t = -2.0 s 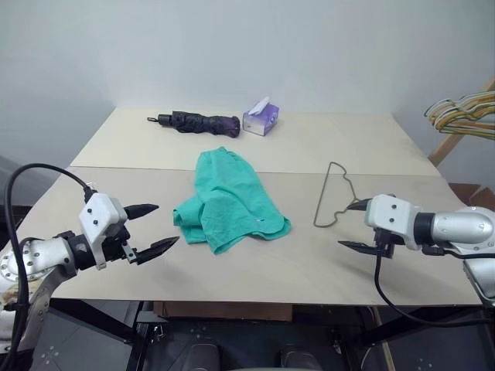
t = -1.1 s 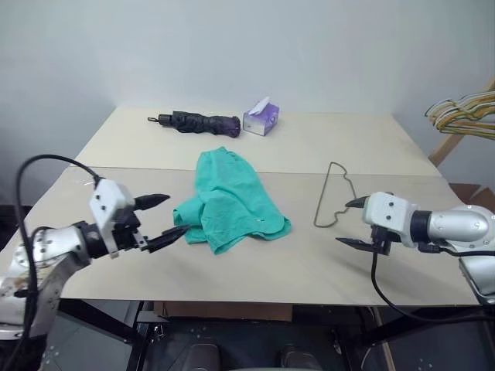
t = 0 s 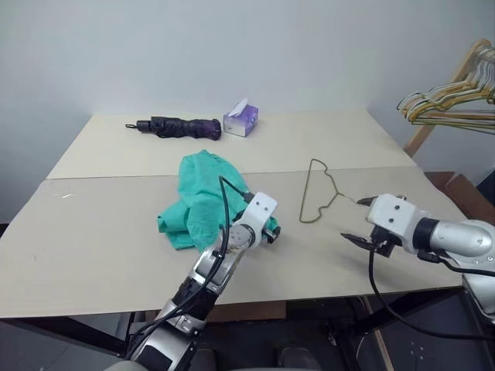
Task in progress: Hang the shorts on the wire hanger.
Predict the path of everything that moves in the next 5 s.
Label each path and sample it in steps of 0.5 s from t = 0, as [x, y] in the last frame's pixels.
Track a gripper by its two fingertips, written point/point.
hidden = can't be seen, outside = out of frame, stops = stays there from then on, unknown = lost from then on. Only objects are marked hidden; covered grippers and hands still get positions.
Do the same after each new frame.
teal shorts: [213, 205] [213, 205] [212, 209] [210, 215] [199, 218] [192, 220] [192, 220] [207, 204] [213, 234] [214, 226] [209, 212]
left gripper: [244, 213]/[270, 229] [249, 218]/[259, 225] [234, 232]/[238, 236] [202, 244]/[205, 248] [165, 244]/[168, 249] [140, 245]/[143, 250] [137, 245]/[140, 250] [156, 179]/[159, 182] [142, 223]/[145, 228] [149, 228]/[151, 233] [148, 238]/[151, 243]
right gripper: [356, 202]/[340, 233] [355, 202]/[340, 232] [340, 200]/[327, 232] [309, 197]/[302, 228] [276, 190]/[275, 219] [253, 186]/[256, 208] [254, 200]/[256, 204] [285, 162]/[287, 165] [297, 228]/[299, 233] [292, 223]/[293, 228] [287, 223]/[289, 228]

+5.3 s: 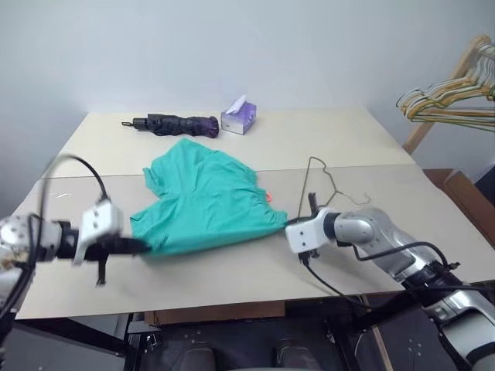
teal shorts: [206, 203] [210, 221] [211, 229] [209, 232] [203, 233] [198, 235] stops
olive green wire hanger: [323, 192] [331, 194] [333, 195] [331, 194] [329, 194] [335, 200] [336, 202] [326, 190] [277, 160] [247, 146] [243, 151]
left gripper: [148, 244]/[151, 249] [147, 277]/[150, 281] [141, 264]/[139, 288] [164, 221]/[164, 257] [190, 187]/[196, 225] [201, 180]/[207, 219] [207, 180]/[213, 219] [207, 172]/[222, 193] [223, 151]/[237, 154] [234, 142]/[241, 140] [234, 149]/[239, 148]
right gripper: [285, 223]/[286, 227] [287, 253]/[289, 257] [286, 245]/[291, 271] [301, 213]/[293, 239] [319, 199]/[304, 210] [325, 201]/[317, 207] [326, 204]/[321, 208] [315, 203]/[311, 207] [278, 188]/[276, 192] [258, 176]/[255, 183] [262, 168]/[252, 183]

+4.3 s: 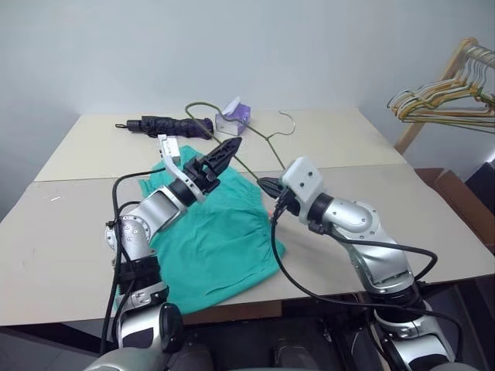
olive green wire hanger: [248, 145] [245, 149] [235, 147] [209, 122] [208, 114] [221, 105] [243, 89] [277, 117] [319, 211] [318, 224] [310, 219]
left gripper: [234, 139]/[242, 138] [234, 146]/[240, 145] [225, 145]/[230, 145] [193, 123]/[198, 125] [191, 119]/[194, 122] [194, 129]/[198, 135] [197, 147]/[203, 158] [187, 178]/[198, 199] [192, 206]/[199, 233] [197, 202]/[204, 231] [197, 198]/[204, 226]
right gripper: [257, 179]/[256, 182] [261, 172]/[253, 183] [271, 170]/[259, 191] [285, 192]/[277, 215] [262, 204]/[257, 220] [252, 198]/[248, 210] [251, 182]/[249, 188] [276, 192]/[276, 194] [328, 255]/[328, 258] [332, 266]/[332, 269] [329, 262]/[329, 265]

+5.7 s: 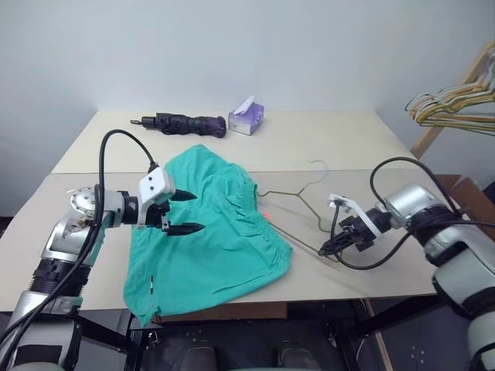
teal shorts: [204, 233] [207, 227] [209, 219] [200, 226] [192, 233] [192, 234] [191, 234] [190, 233] [188, 232] [186, 232] [199, 224]
olive green wire hanger: [288, 212] [281, 190] [275, 166] [247, 173] [222, 184] [218, 186] [217, 181] [214, 169] [215, 162] [215, 157] [217, 155]
left gripper: [197, 198]/[206, 226] [198, 198]/[206, 227] [198, 197]/[207, 226] [182, 163]/[187, 196] [175, 144]/[174, 176] [179, 164]/[182, 183] [180, 168]/[183, 179] [176, 162]/[179, 170] [175, 157]/[178, 165] [174, 153]/[178, 160] [175, 153]/[179, 161]
right gripper: [318, 251]/[319, 254] [305, 233]/[306, 236] [291, 213]/[291, 215] [274, 211]/[274, 213] [261, 210]/[261, 213] [259, 211]/[259, 214] [260, 202]/[259, 208] [295, 159]/[281, 176] [281, 179]/[266, 194] [255, 210]/[246, 217] [269, 197]/[267, 200]

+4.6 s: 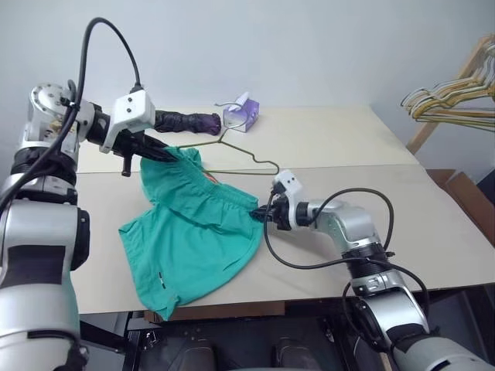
teal shorts: [186, 232] [203, 222] [223, 218] [227, 212] [231, 208] [233, 212] [234, 214] [234, 214] [236, 214] [246, 210] [302, 203]
olive green wire hanger: [215, 156] [217, 155] [219, 158] [218, 161] [220, 165] [225, 167] [226, 166] [227, 166] [229, 165] [262, 157] hidden
left gripper: [174, 152]/[178, 160] [176, 153]/[179, 161] [176, 157]/[181, 165] [174, 158]/[178, 166] [176, 160]/[179, 169] [180, 161]/[184, 170] [181, 161]/[186, 169] [180, 155]/[187, 166] [184, 150]/[187, 167] [168, 98]/[180, 130] [175, 103]/[194, 134]
right gripper: [253, 210]/[248, 213] [273, 193]/[271, 196] [291, 181]/[289, 184] [287, 162]/[285, 165] [281, 149]/[278, 155] [271, 157]/[267, 169] [270, 158]/[264, 179] [271, 162]/[264, 182] [271, 169]/[264, 180] [297, 176]/[293, 181] [362, 170]/[359, 174]

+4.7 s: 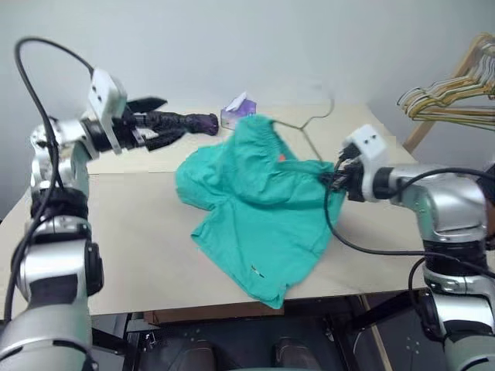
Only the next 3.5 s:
teal shorts: [260, 206] [330, 201] [401, 195] [432, 194] [438, 197] [437, 200] [436, 205] [433, 206]
left gripper: [167, 101]/[186, 131] [180, 104]/[199, 136] [193, 106]/[212, 142] [200, 108]/[216, 145] [204, 119]/[216, 158] [206, 117]/[216, 157] [206, 113]/[215, 154] [196, 102]/[207, 143]
right gripper: [322, 175]/[319, 179] [389, 167]/[386, 171] [456, 159]/[454, 163] [484, 156]/[482, 160] outside outside outside outside

